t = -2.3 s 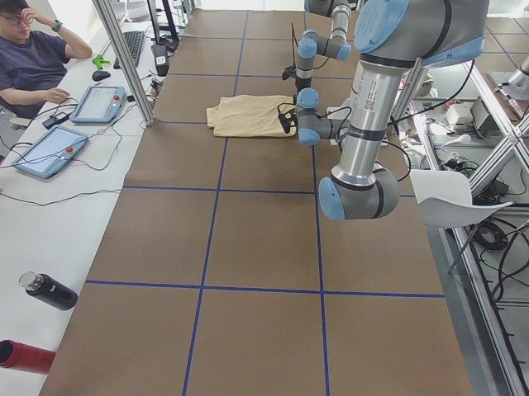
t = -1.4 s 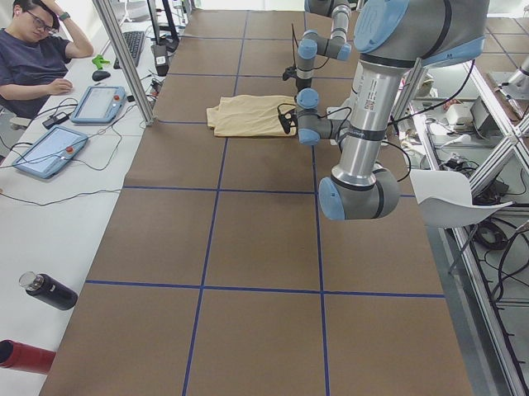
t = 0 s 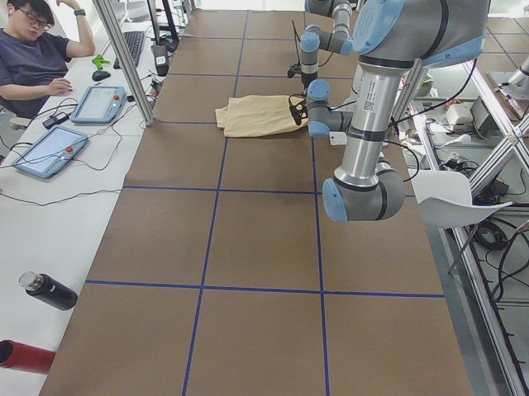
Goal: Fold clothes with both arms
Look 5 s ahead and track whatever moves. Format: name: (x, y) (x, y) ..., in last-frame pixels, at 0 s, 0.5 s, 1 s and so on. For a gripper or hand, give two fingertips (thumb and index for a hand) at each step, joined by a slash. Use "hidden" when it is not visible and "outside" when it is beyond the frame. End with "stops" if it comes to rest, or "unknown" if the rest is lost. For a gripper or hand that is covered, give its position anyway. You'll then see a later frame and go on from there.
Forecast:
pale yellow shirt: (263, 115) (260, 115) (257, 116) (254, 116) (250, 116) stops
hand on the left: (66, 81)/(73, 86) (67, 82)/(73, 86) (67, 83)/(74, 87) (68, 83)/(74, 87) (68, 83)/(74, 87) (47, 96)/(54, 101) (25, 110)/(31, 117) (21, 111)/(26, 117) (21, 107)/(27, 113) (22, 103)/(28, 109) (23, 113)/(28, 119)
hand on the right: (60, 5)/(56, 2) (52, 6)/(47, 3) (45, 7)/(37, 3) (41, 8)/(32, 3) (44, 5)/(35, 1) (40, 16)/(33, 14) (37, 28)/(31, 28) (40, 38)/(38, 41) (47, 48)/(49, 54) (53, 57)/(59, 66) (59, 73)/(65, 83)
robot's left gripper: (309, 120)/(309, 120) (315, 120)/(314, 120) (295, 116)/(295, 115) (262, 112)/(262, 112) (245, 118)/(245, 118) (237, 123)/(237, 122) (235, 127)/(235, 127) (235, 124)/(235, 123) (237, 126)/(234, 116) (241, 134)/(235, 116) (240, 144)/(234, 125)
robot's right gripper: (308, 104)/(308, 103) (311, 102)/(312, 102) (290, 94)/(290, 94) (268, 90)/(269, 89) (250, 95)/(250, 95) (241, 96)/(242, 96) (241, 98)/(241, 98) (240, 99)/(240, 99) (237, 100)/(243, 96) (240, 97)/(249, 91) (252, 108)/(257, 99)

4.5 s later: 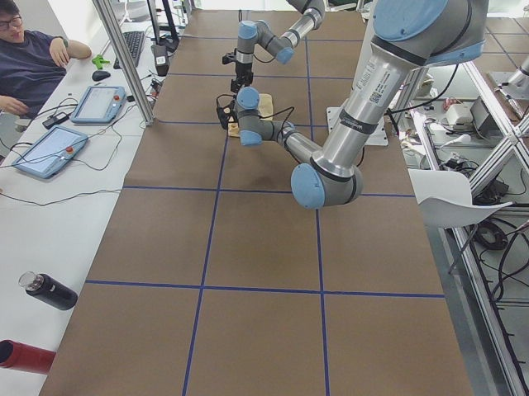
hand on the left: (22, 103)/(28, 109) (23, 113)/(28, 119) (22, 119)/(27, 125) (20, 120)/(26, 128) (20, 120)/(26, 128) (19, 120)/(24, 129) (17, 120)/(23, 129) (16, 120)/(22, 130) (15, 120)/(19, 130) (15, 119)/(18, 129) (27, 95)/(30, 102)
hand on the right: (53, 57)/(59, 66) (58, 73)/(65, 82) (62, 82)/(69, 92) (61, 82)/(69, 92) (61, 82)/(69, 92) (61, 82)/(69, 92) (61, 82)/(69, 92) (61, 82)/(69, 92) (51, 80)/(56, 90) (41, 77)/(43, 87) (42, 72)/(41, 79)
robot's left gripper: (241, 134)/(235, 116) (240, 144)/(234, 124) (240, 146)/(235, 126) (241, 146)/(235, 126) (241, 147)/(235, 127) (241, 147)/(235, 127) (241, 147)/(235, 127) (241, 147)/(235, 127) (240, 146)/(234, 126) (239, 146)/(233, 126) (231, 152)/(227, 131)
robot's right gripper: (239, 97)/(249, 91) (252, 108)/(257, 99) (250, 114)/(252, 103) (240, 119)/(243, 108) (224, 116)/(227, 105) (218, 114)/(221, 103) (222, 112)/(225, 101) (231, 118)/(233, 106) (226, 122)/(227, 110) (219, 121)/(220, 110) (213, 102)/(215, 92)

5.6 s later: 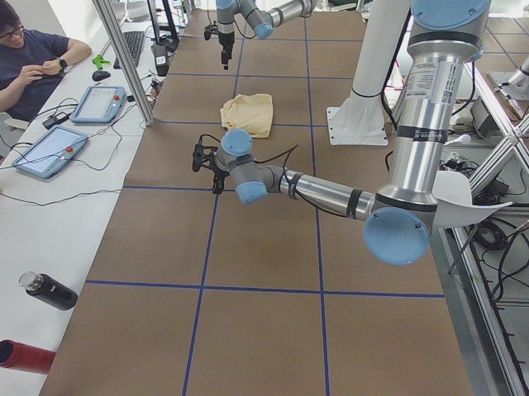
robot's left gripper: (215, 187)/(218, 165) (203, 225)/(211, 202) (194, 246)/(205, 223) (199, 262)/(213, 240) (209, 276)/(222, 252) (215, 283)/(227, 258) (226, 295)/(239, 269) (238, 297)/(248, 269) stops
robot's right gripper: (226, 69)/(230, 59) (239, 41)/(238, 32) (248, 21)/(247, 13) (252, 16)/(251, 8) (252, 15)/(252, 7) (256, 13)/(256, 5) (261, 12)/(262, 5) (265, 12)/(265, 6) (265, 5)/outside stops

